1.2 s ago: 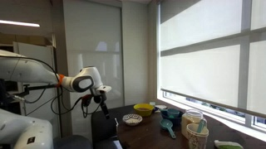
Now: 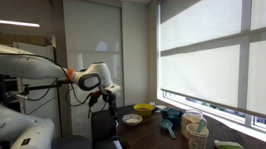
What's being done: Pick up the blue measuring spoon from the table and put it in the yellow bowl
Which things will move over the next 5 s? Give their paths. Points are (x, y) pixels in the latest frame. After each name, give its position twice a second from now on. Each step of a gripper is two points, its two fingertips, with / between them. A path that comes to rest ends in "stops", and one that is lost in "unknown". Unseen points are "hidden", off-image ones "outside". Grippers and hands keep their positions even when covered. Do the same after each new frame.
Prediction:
gripper: (117, 119)/(117, 112) (133, 117)/(132, 108) (136, 117)/(134, 109) (154, 116)/(147, 111) (169, 109)/(159, 109) (168, 111)/(158, 111) (162, 116)/(152, 115) (163, 124)/(153, 121) (163, 121)/(159, 119) (169, 120)/(160, 117) (169, 126)/(163, 124)

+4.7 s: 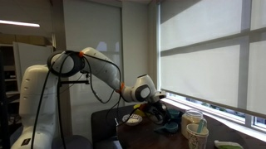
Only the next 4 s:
blue measuring spoon: (169, 127) (169, 128) (168, 129) (165, 114) (153, 106) (141, 98) (141, 95) (145, 99) (145, 105)
gripper: (170, 123)/(160, 120) (168, 128)/(165, 126) (167, 127)/(166, 126) (163, 115)/(163, 115) (148, 96)/(147, 96) (138, 95)/(138, 95) (136, 93)/(135, 93) (146, 97)/(145, 97) (144, 100)/(143, 100)

